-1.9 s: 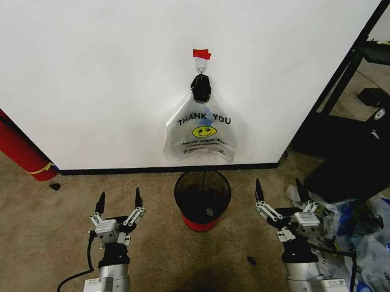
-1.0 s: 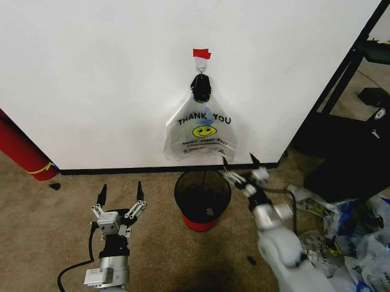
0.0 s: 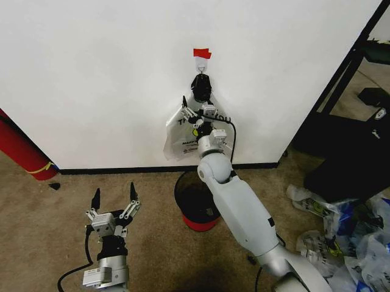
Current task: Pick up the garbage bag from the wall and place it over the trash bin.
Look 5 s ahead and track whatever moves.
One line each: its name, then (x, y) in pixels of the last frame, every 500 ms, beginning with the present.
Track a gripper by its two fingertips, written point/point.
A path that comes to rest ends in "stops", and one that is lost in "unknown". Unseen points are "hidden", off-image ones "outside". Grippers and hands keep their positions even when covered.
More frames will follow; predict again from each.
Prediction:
robot's right gripper: (206, 99)/(185, 97) (207, 95)/(192, 93) (203, 93)/(200, 93) (203, 96)/(198, 95) (207, 94)/(197, 93) (202, 90)/(201, 90) (202, 102)/(202, 102) (208, 106)/(206, 105) (209, 101)/(197, 96) (202, 97)/(200, 96) (208, 105)/(208, 105)

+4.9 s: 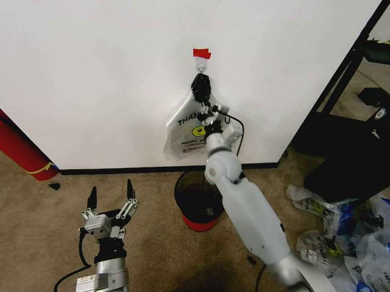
translucent plastic bag with blue handles: (201, 129) (206, 130) (214, 133) (220, 139) (227, 148) (234, 152) (238, 153) (226, 145) (220, 142) (222, 141) (226, 141)
robot's left gripper: (96, 188)/(128, 180) (98, 188)/(130, 181) (101, 189)/(133, 183) (106, 190)/(137, 185) (105, 191)/(136, 185) (105, 192)/(136, 186) (106, 193)/(136, 187) (116, 180)/(146, 176) (156, 155)/(182, 155) (188, 147)/(211, 147) (203, 144)/(220, 143)
robot's right gripper: (205, 99)/(205, 99) (217, 129)/(217, 129) (230, 159)/(230, 159) (237, 182)/(237, 182) (248, 205)/(248, 205) (266, 221)/(266, 221) (272, 228)/(272, 228) (268, 196)/(268, 196) (253, 186)/(253, 186) (253, 184)/(253, 185) (259, 186)/(259, 186)

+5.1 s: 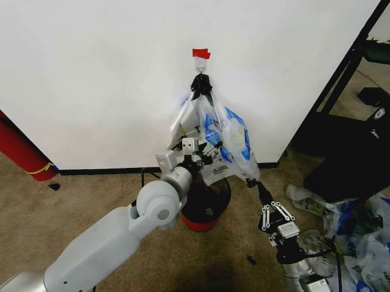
translucent plastic bag with blue handles: (227, 141) (218, 139) (209, 138) (205, 137) (205, 137) (205, 137) (204, 138) (207, 143) (211, 154) (213, 162) (214, 170)
robot's left gripper: (206, 144)/(221, 143) (211, 140)/(212, 140) (197, 137)/(197, 137) (194, 140)/(194, 140) (194, 141)/(194, 140) (193, 140)/(193, 140) (192, 139)/(192, 139) (183, 145)/(183, 145) (177, 168)/(177, 168) (170, 180)/(171, 180) (166, 189)/(166, 189)
robot's right gripper: (259, 186)/(259, 186) (260, 185)/(260, 185) (265, 191)/(260, 194) (274, 164)/(262, 166) (233, 144)/(221, 144) (221, 142)/(214, 141) (214, 142)/(214, 142) (236, 143)/(236, 143) (256, 165)/(256, 165) (265, 176)/(265, 176) (268, 188)/(268, 188)

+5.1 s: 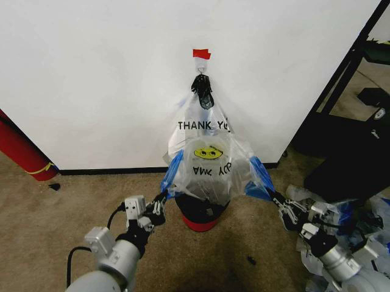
translucent plastic bag with blue handles: (214, 172) (215, 201) (222, 181) (217, 168) (210, 172) (208, 182) (208, 189) (208, 194) (210, 202) (206, 201) (206, 199)
robot's left gripper: (166, 193)/(166, 193) (158, 210)/(158, 210) (155, 177)/(155, 177) (164, 154)/(164, 154) (159, 166)/(159, 166) (163, 186)/(163, 186) (161, 200)/(161, 200) (159, 213)/(159, 213) (158, 221)/(159, 221) (155, 221)/(155, 221) (163, 213)/(163, 213)
robot's right gripper: (269, 192)/(269, 192) (276, 227)/(276, 227) (296, 181)/(296, 181) (280, 146)/(280, 146) (255, 154)/(255, 154) (259, 178)/(259, 178) (257, 188)/(257, 188) (260, 205)/(260, 205) (260, 210)/(260, 210) (249, 206)/(249, 206) (243, 199)/(243, 199)

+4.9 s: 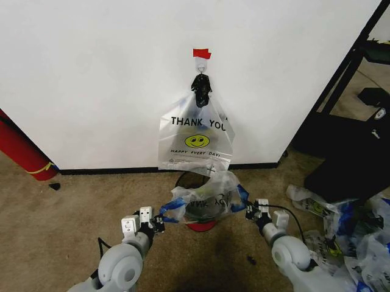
translucent plastic bag with blue handles: (206, 199) (206, 199) (206, 200) (206, 200) (206, 200) (206, 200) (206, 200) (206, 204) (207, 211) (208, 217) (202, 211)
black mesh trash bin with red base: (202, 200) (203, 198) (202, 200) (202, 200) (202, 200) (202, 200) (202, 200) (203, 203) (204, 208) (205, 213) (196, 206)
robot's left gripper: (162, 215)/(162, 215) (164, 208)/(164, 208) (163, 211)/(165, 211) (158, 217)/(175, 215) (149, 203)/(175, 202) (153, 183)/(176, 187) (172, 173)/(189, 177) (183, 179)/(193, 181) (185, 178)/(186, 179) (183, 192)/(183, 192) (172, 194)/(173, 194)
robot's right gripper: (245, 201)/(245, 201) (239, 197)/(239, 197) (243, 196)/(242, 196) (267, 193)/(254, 196) (297, 194)/(273, 198) (342, 189)/(311, 187) (352, 193)/(319, 191) (369, 191)/(334, 188) (372, 190)/(337, 187) (361, 189)/(329, 186) (350, 191)/(319, 189)

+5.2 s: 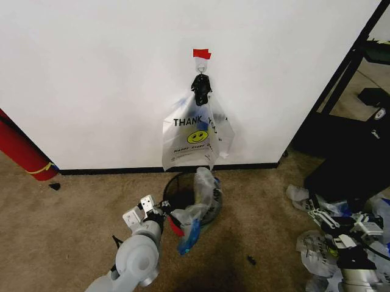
translucent plastic bag with blue handles: (199, 208) (190, 205) (188, 205) (187, 204) (187, 204) (187, 204) (187, 204) (188, 204) (189, 202) (186, 199) (186, 198)
black mesh trash bin with red base: (192, 204) (182, 201) stops
robot's left gripper: (168, 199)/(168, 198) (157, 202)/(158, 201) (151, 198)/(159, 193) (132, 174)/(156, 168) (147, 173)/(173, 174) (172, 182)/(196, 199) (199, 186)/(214, 203) (185, 190)/(190, 196) (184, 193)/(184, 193) (175, 183)/(175, 183) (176, 182)/(176, 182)
robot's right gripper: (344, 191)/(313, 190) (335, 191)/(305, 191) (338, 194)/(308, 191) (327, 201)/(301, 196) (332, 205)/(304, 199) (338, 206)/(308, 199) (328, 208)/(301, 201) (319, 204)/(293, 197) (314, 201)/(289, 195) (267, 192)/(245, 185) (216, 188)/(194, 185)

